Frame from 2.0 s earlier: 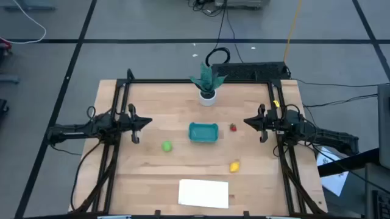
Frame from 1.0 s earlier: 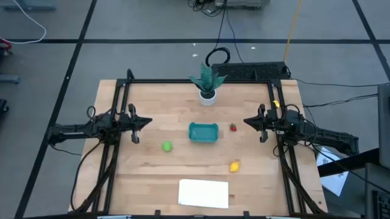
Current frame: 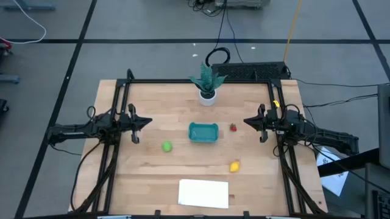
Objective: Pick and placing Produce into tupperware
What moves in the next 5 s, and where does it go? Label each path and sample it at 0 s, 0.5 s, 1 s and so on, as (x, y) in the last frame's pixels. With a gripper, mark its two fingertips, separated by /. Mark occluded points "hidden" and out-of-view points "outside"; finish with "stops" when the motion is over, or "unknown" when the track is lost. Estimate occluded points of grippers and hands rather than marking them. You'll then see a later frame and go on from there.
robot's left gripper: (152, 119)/(152, 120) (152, 119)/(152, 120) (152, 119)/(152, 120) (152, 119)/(152, 119) (151, 118)/(151, 118) (148, 114)/(148, 115) (149, 110)/(149, 110) (153, 110)/(153, 110) (150, 104)/(150, 104) (155, 108)/(155, 108) (161, 111)/(162, 113)
robot's right gripper: (244, 121)/(244, 121) (244, 121)/(244, 121) (244, 121)/(244, 121) (244, 121)/(244, 121) (244, 121)/(244, 121) (244, 120)/(244, 120) (246, 117)/(246, 117) (244, 113)/(244, 113) stops

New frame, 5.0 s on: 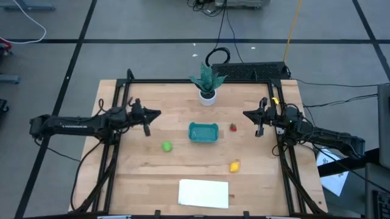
green lime: (167, 146) (167, 146) (167, 146) (167, 146) (167, 146) (167, 146) (167, 146) (168, 146) (167, 146) (167, 142) (166, 132)
robot's left gripper: (161, 111)/(162, 113) (167, 119)/(169, 129) (167, 133)/(169, 144) (167, 141)/(169, 152) (166, 139)/(168, 151) (166, 138)/(168, 150) (167, 140)/(169, 151) (168, 140)/(170, 152) (168, 141)/(169, 149) (169, 138)/(170, 148) (169, 127)/(169, 137)

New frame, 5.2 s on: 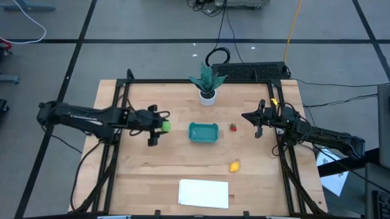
green lime: (166, 127) (171, 121) (177, 116) (184, 114) (193, 114) (200, 113) (201, 122) (201, 127) (202, 128) stops
robot's left gripper: (168, 121)/(168, 131) (169, 110)/(169, 120) (177, 105)/(178, 114) (188, 113)/(188, 121) (196, 113)/(194, 120) (204, 111)/(201, 119) (204, 122)/(199, 130) (206, 123)/(200, 130) (206, 127)/(200, 134) (208, 129)/(202, 136) (205, 130)/(199, 137)

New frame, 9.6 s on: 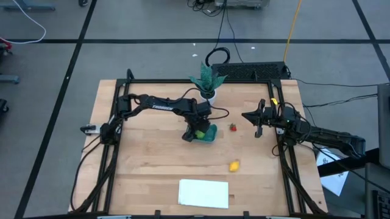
robot's left gripper: (203, 131)/(197, 140) (203, 130)/(197, 139) (204, 128)/(201, 138) (206, 127)/(201, 137) (205, 129)/(201, 137) (204, 127)/(202, 136) (205, 128)/(203, 136) (207, 125)/(204, 136) (207, 124)/(204, 134) (211, 119)/(208, 127) (206, 123)/(206, 124)

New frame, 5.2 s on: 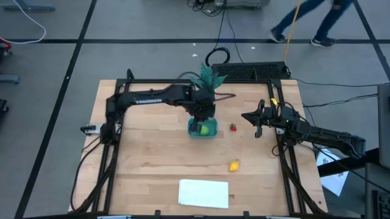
robot's left gripper: (207, 119)/(207, 119) (196, 100)/(196, 100) (182, 101)/(182, 101) (171, 105)/(171, 105) (167, 110)/(167, 110) (160, 111)/(160, 111) (157, 112)/(157, 112) (152, 114)/(152, 114) (154, 121)/(154, 121) (157, 128)/(157, 128) (156, 129)/(156, 129)

